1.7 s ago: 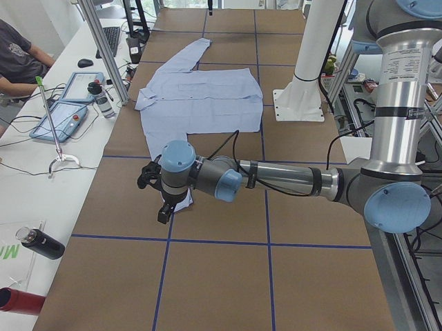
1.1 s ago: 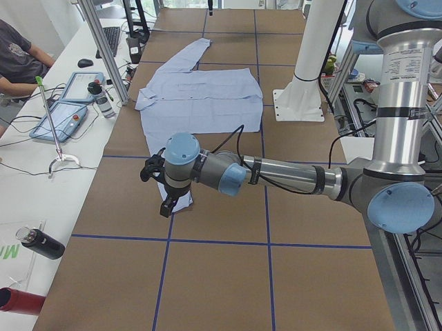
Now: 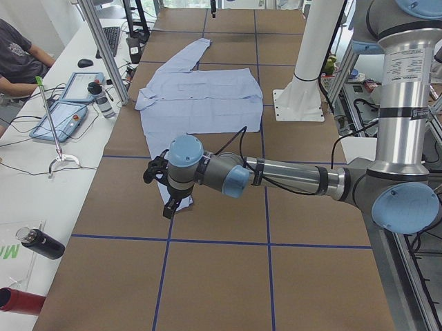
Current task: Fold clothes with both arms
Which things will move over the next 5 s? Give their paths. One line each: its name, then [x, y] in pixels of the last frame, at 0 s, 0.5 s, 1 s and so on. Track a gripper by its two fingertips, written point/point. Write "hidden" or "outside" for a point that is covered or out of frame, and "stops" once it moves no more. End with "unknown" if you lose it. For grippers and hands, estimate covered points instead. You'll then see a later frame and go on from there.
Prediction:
robot's right gripper: [214, 18]/[213, 15] [211, 25]/[211, 20] [206, 32]/[209, 27] [205, 38]/[211, 34] [206, 40]/[213, 36] [208, 43]/[215, 39] [208, 43]/[214, 39] [209, 43]/[213, 41] [209, 42]/[210, 42] [198, 41]/[198, 41] [185, 46]/[186, 46]

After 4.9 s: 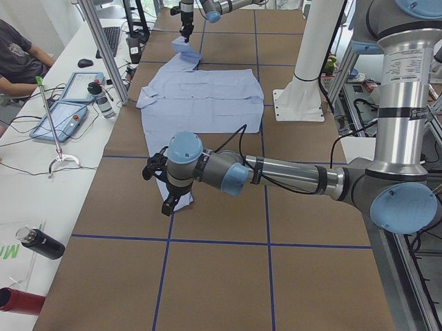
robot's left gripper: [170, 211]/[182, 191] [169, 211]/[182, 190] [170, 207]/[183, 187] [170, 206]/[184, 185] [171, 207]/[184, 187] [171, 209]/[184, 188] [174, 193]/[182, 172] [172, 198]/[178, 177] [176, 200]/[178, 180] [173, 209]/[175, 191] [172, 210]/[174, 194]
robot's right gripper: [187, 44]/[187, 44] [184, 62]/[184, 61] [181, 76]/[182, 76] [182, 83]/[182, 83] [180, 89]/[183, 86] [177, 90]/[182, 87] [174, 75]/[183, 71] [180, 59]/[189, 57] [182, 56]/[191, 54] stops

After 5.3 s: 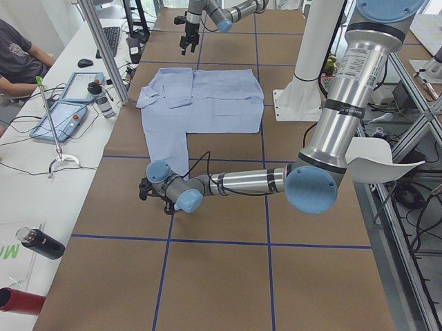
light blue shirt: [194, 113] [194, 113] [194, 113] [194, 112] [195, 110] [196, 108] [197, 106] [198, 104] stops
robot's left gripper: [173, 210]/[175, 194] [174, 211]/[175, 197] [174, 210]/[175, 200] [174, 203]/[174, 203] [164, 165]/[164, 165] [167, 116]/[167, 116] [171, 86]/[171, 85] [174, 68]/[173, 67] [177, 66]/[177, 66] [182, 67]/[180, 62] [185, 67]/[179, 54]
robot's right gripper: [184, 56]/[192, 53] [184, 56]/[192, 53] [184, 56]/[192, 54] [184, 56]/[192, 54] [185, 56]/[194, 53] [189, 54]/[196, 50] [191, 49]/[197, 44] [193, 46]/[199, 42] [195, 45]/[200, 41] [195, 45]/[200, 41] [198, 48]/[203, 44]

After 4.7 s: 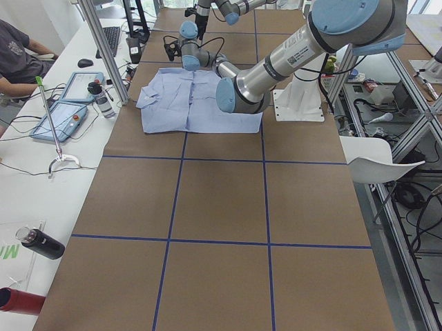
robot's left gripper: [184, 67]/[180, 58] [187, 69]/[182, 55] [192, 80]/[188, 65] [195, 83]/[191, 68] [195, 84]/[190, 69] [195, 86]/[190, 71] [195, 85]/[190, 71] [195, 85]/[190, 71] [204, 88]/[198, 73] [237, 105]/[230, 93] [254, 129]/[248, 119]
robot's right gripper: [195, 45]/[201, 41] [204, 55]/[210, 51] [222, 66]/[231, 63] [238, 69]/[247, 65] [244, 70]/[251, 66] [245, 71]/[252, 67] [246, 72]/[252, 69] [249, 72]/[250, 71] [251, 69]/[251, 69] stops

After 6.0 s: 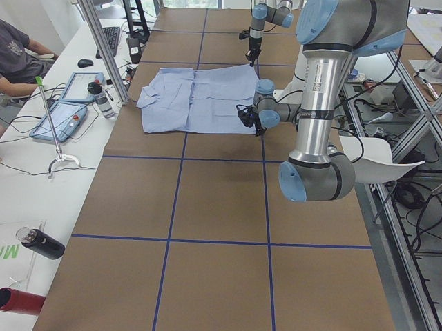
light blue shirt: [202, 100] [202, 100] [202, 100] [203, 100] [204, 98] [206, 95] [207, 93] [199, 95] [192, 95] [186, 95] [185, 95]
robot's left gripper: [256, 136]/[250, 127] [257, 135]/[252, 128] [259, 136]/[255, 129] [258, 134]/[257, 133] [260, 125]/[260, 125] [264, 110]/[264, 110] [263, 99]/[263, 99] [234, 99]/[234, 99] [201, 102]/[201, 102] [176, 105]/[176, 104] [165, 110]/[165, 110]
robot's right gripper: [251, 66]/[252, 66] [252, 66]/[252, 65] [252, 65]/[252, 65] [252, 65]/[252, 65] [252, 64]/[253, 64] [256, 55]/[256, 55] [253, 47]/[253, 47] [232, 46]/[232, 46] [208, 44]/[208, 44] [185, 44]/[185, 43] [174, 48]/[174, 48]

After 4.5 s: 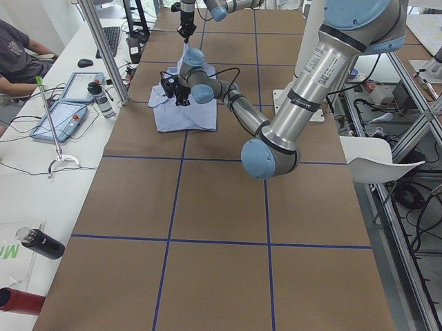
light blue shirt: [186, 95] [186, 95] [184, 96] [184, 98] [184, 98] [184, 99] [184, 99] [184, 99] [184, 99] [196, 94] [213, 87]
robot's left gripper: [178, 105]/[178, 105] [166, 109]/[166, 109] [160, 117]/[159, 116] [158, 124]/[156, 118] [158, 124]/[153, 113] [158, 122]/[153, 111] stops
robot's right gripper: [187, 44]/[187, 43] [175, 47]/[175, 47] [172, 56]/[172, 56] [170, 61]/[172, 59] [167, 58]/[175, 55] [192, 55]/[200, 52] [208, 62]/[215, 58] [206, 68]/[213, 65] [207, 69]/[210, 68] [219, 62]/[219, 62] [251, 59]/[251, 59]

